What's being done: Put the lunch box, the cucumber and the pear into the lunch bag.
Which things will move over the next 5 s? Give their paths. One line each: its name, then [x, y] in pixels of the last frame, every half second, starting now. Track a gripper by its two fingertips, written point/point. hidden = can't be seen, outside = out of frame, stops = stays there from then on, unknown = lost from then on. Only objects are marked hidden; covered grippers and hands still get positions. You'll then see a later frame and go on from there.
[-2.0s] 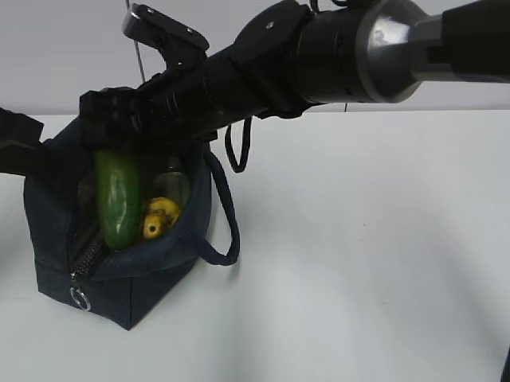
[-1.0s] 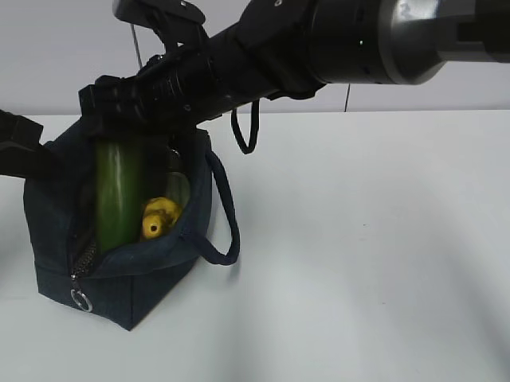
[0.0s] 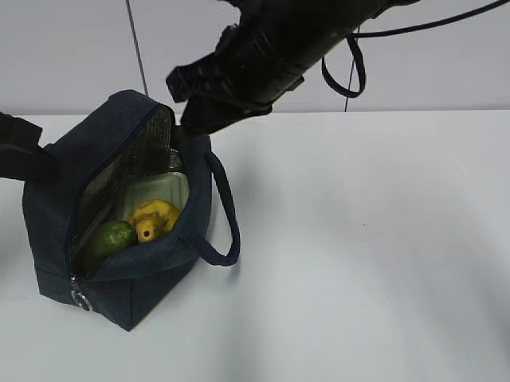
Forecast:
dark blue lunch bag: [120, 210] [120, 210] [120, 210] [120, 210] [127, 211] [165, 209] [228, 201] [246, 204] [247, 210] stops
green cucumber: [105, 247] [105, 247] [105, 247] [106, 248] [112, 246] [152, 236] [225, 225] [240, 229] [257, 235] stops
yellow pear: [153, 222] [152, 222] [152, 222] [152, 222] [159, 223] [192, 215] [249, 197] [245, 200] [261, 186] stops
pale green lunch box: [151, 211] [150, 211] [150, 211] [149, 211] [154, 212] [185, 212] [237, 209] [255, 207] [253, 220] stops
robot's left gripper: [55, 174]/[55, 174] [55, 174]/[55, 174] [55, 174]/[56, 174] [55, 174]/[56, 174] [55, 174]/[56, 174] [99, 170]/[100, 170] [160, 168]/[160, 167] [188, 187]/[189, 187] [185, 188]/[199, 183] [156, 172]/[186, 173] [142, 200]/[166, 211]
robot's right gripper: [185, 124]/[203, 121] [195, 169]/[223, 166] [186, 179]/[210, 178] [179, 180]/[197, 180] [190, 191]/[191, 191] [248, 164]/[249, 164] [309, 148]/[310, 147] [315, 147]/[315, 147] [299, 152]/[322, 139] [306, 126]/[336, 112] [314, 103]/[343, 90]

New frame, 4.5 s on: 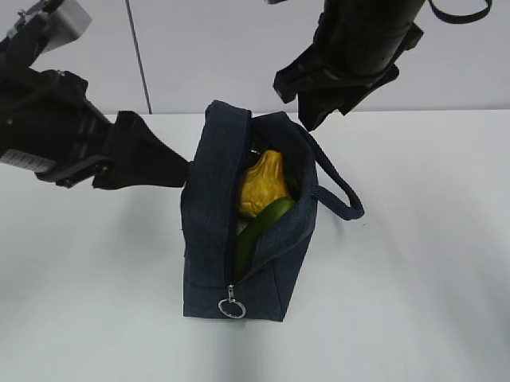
robot's left gripper: [154, 172]/[183, 174] [141, 201]/[166, 212] [140, 205]/[165, 216] [139, 210]/[162, 223] [160, 208]/[181, 218] [184, 218]/[206, 233] [174, 212]/[196, 231] [176, 242]/[195, 259] [194, 220]/[215, 231] [197, 218]/[219, 230] [208, 230]/[216, 234]
robot's right gripper: [307, 125]/[337, 111] [316, 104]/[344, 92] [372, 167]/[399, 151] [407, 243]/[430, 220] [387, 236]/[411, 217] [378, 283]/[397, 255] [364, 353]/[382, 323] [328, 330]/[347, 302] [294, 362]/[311, 336] [275, 375]/[290, 347] [269, 377]/[282, 359]

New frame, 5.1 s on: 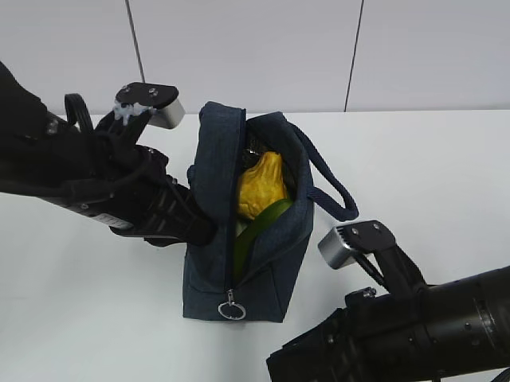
robot's right gripper: [268, 375]/[283, 362] [274, 374]/[290, 361] [276, 362]/[302, 327] [376, 320]/[404, 286] [330, 300]/[356, 275] [319, 352]/[344, 318] [299, 331]/[324, 300] [271, 345]/[286, 320] [255, 327]/[271, 303] [252, 332]/[267, 308] [244, 326]/[259, 304]

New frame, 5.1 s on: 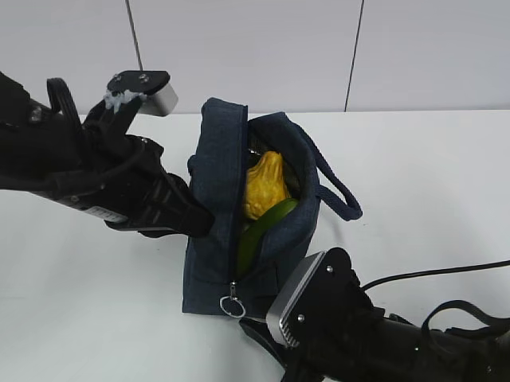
robot's right gripper: [246, 326]/[258, 307] [245, 324]/[256, 308] [241, 321]/[251, 305] [236, 314]/[241, 307] [239, 313]/[239, 313] [226, 312]/[226, 312] [230, 285]/[230, 285] [236, 264]/[236, 264] [248, 227]/[248, 227] [260, 189]/[260, 189] [261, 181]/[261, 181]

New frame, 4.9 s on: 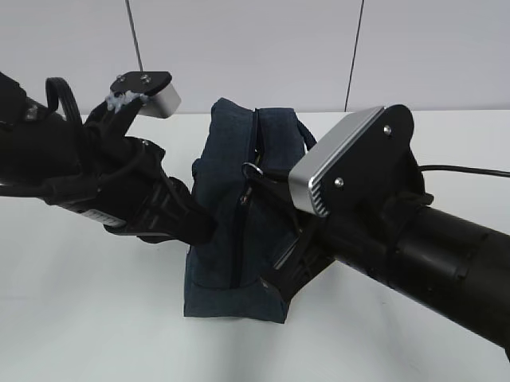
dark blue lunch bag: [247, 211] [246, 212] [245, 212] [245, 213] [245, 214] [242, 221] [240, 227] [241, 230] [240, 233] [240, 239] [238, 244]
robot's left gripper: [213, 234]/[214, 234] [210, 240]/[211, 240] [208, 245]/[208, 245] [208, 244]/[208, 245] [207, 247]/[208, 247] [204, 261]/[205, 261] [201, 273]/[202, 273] [200, 280]/[200, 281] [197, 289]/[198, 289] [196, 291]/[196, 291] [189, 284]/[189, 285]
robot's right gripper: [262, 179]/[262, 179] [241, 190]/[241, 190] [238, 184]/[238, 184] [240, 162]/[240, 162] [251, 129]/[251, 129] [246, 110]/[246, 110] [237, 102]/[237, 102] [255, 93]/[255, 93] [257, 96]/[257, 96] [269, 118]/[269, 118] [269, 121]/[269, 121]

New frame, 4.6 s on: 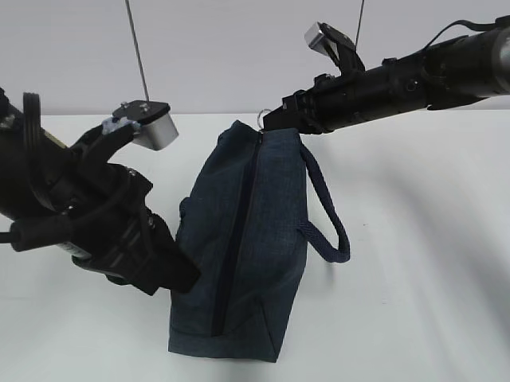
dark blue lunch bag: [240, 241] [237, 246] [234, 250] [234, 250] [234, 250] [234, 250] [232, 251] [228, 250] [219, 245] [218, 240] [216, 226]
robot's left gripper: [194, 286]/[194, 286] [189, 286]/[189, 286] [181, 272]/[199, 290] [210, 164]/[227, 173] [187, 122]/[206, 124] [215, 119]/[232, 117] [211, 134]/[228, 134] [225, 146]/[228, 146] [225, 139]/[226, 139] [236, 131]/[237, 131] [239, 114]/[240, 114]
robot's right gripper: [271, 122]/[271, 122] [264, 116]/[264, 116] [259, 115]/[259, 115] [258, 116]/[258, 116] [258, 116]/[258, 116] [258, 115]/[258, 115] [258, 115]/[258, 115] [258, 115]/[258, 115] [264, 115]/[264, 115] [269, 132]/[269, 132] [275, 128]/[275, 128]

